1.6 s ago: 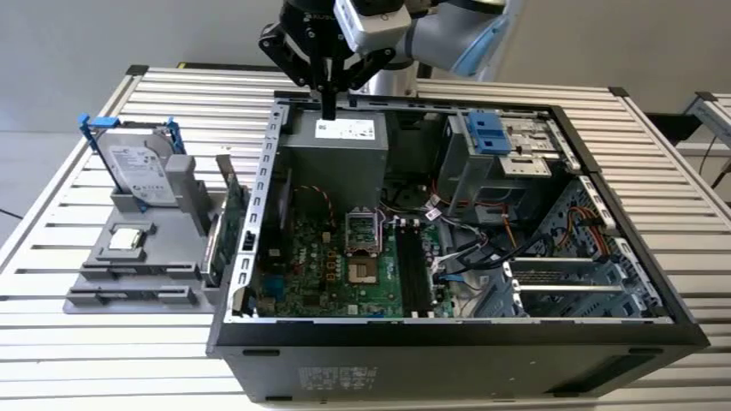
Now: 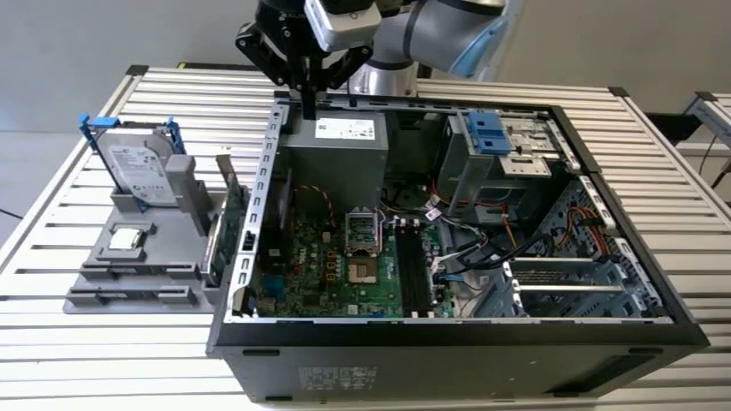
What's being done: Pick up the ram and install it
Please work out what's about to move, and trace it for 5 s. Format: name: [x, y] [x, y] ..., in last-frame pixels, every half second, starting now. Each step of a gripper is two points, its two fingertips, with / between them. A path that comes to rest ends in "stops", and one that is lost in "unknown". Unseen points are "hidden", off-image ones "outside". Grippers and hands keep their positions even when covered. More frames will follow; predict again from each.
gripper: [311, 114]/[311, 114] [304, 114]/[304, 114] [296, 113]/[296, 113] [289, 113]/[289, 113] [281, 113]/[281, 113] [272, 113]/[272, 113] [264, 113]/[264, 113] [256, 112]/[256, 112] [249, 112]/[249, 112] [242, 112]/[242, 112] [235, 112]/[235, 112]

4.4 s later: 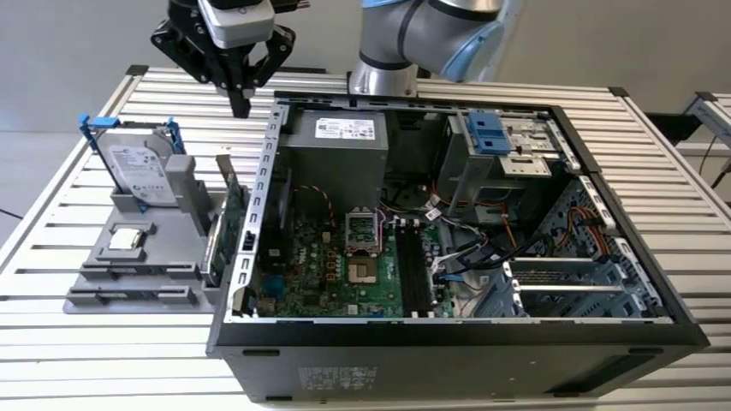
gripper: [244, 112]/[244, 112] [236, 112]/[236, 112] [230, 111]/[230, 111] [223, 111]/[223, 111] [216, 111]/[216, 111] [209, 111]/[209, 111] [202, 111]/[202, 111] [193, 110]/[193, 110] [184, 110]/[184, 110] [175, 110]/[175, 110] [169, 110]/[169, 110]

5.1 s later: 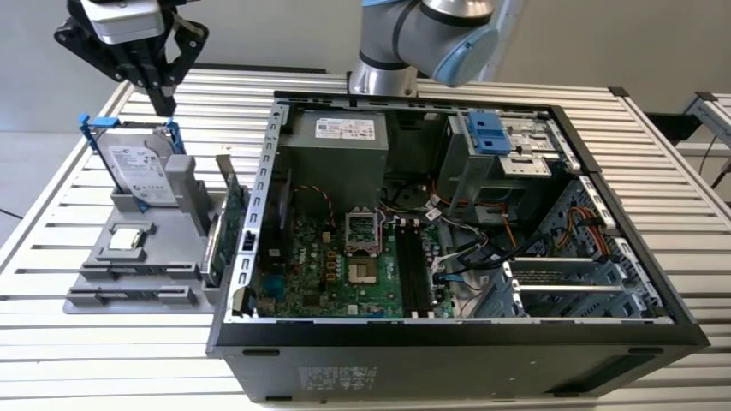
gripper: [168, 110]/[168, 110] [164, 111]/[164, 111] [161, 112]/[161, 112] [155, 113]/[155, 113] [150, 113]/[150, 113] [143, 114]/[143, 114] [137, 115]/[137, 115] [130, 116]/[130, 116] [123, 116]/[123, 116] [118, 117]/[118, 117] [114, 118]/[114, 118]

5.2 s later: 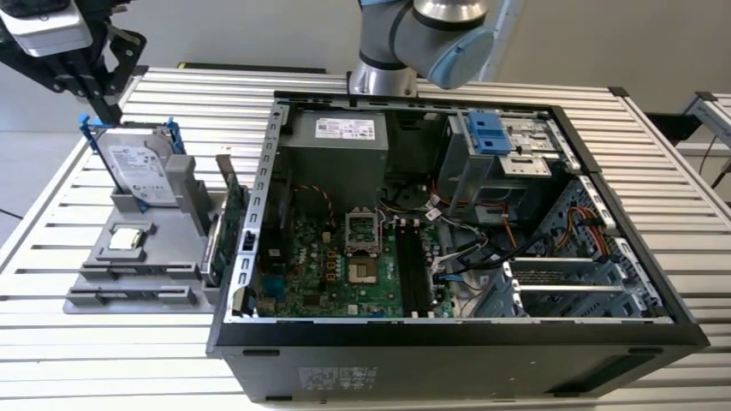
gripper: [113, 118]/[113, 118] [111, 118]/[111, 118] [111, 118]/[111, 118] [110, 120]/[110, 120] [108, 123]/[108, 123] [106, 127]/[106, 127] [103, 131]/[103, 131] [101, 135]/[101, 135] [98, 139]/[98, 139] [96, 142]/[96, 142] [94, 146]/[94, 146]

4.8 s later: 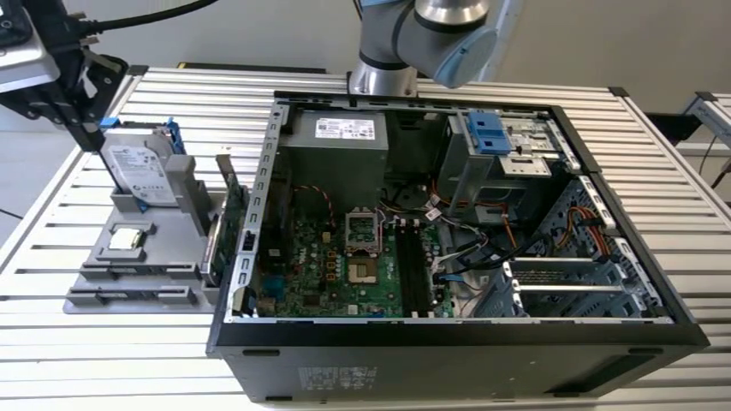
gripper: [95, 145]/[95, 145] [92, 149]/[92, 149] [90, 153]/[90, 153] [87, 157]/[87, 157] [85, 161]/[85, 161] [82, 165]/[82, 165] [80, 168]/[80, 168] [78, 172]/[78, 172] [76, 175]/[76, 175] [73, 179]/[73, 179] [71, 183]/[71, 183]

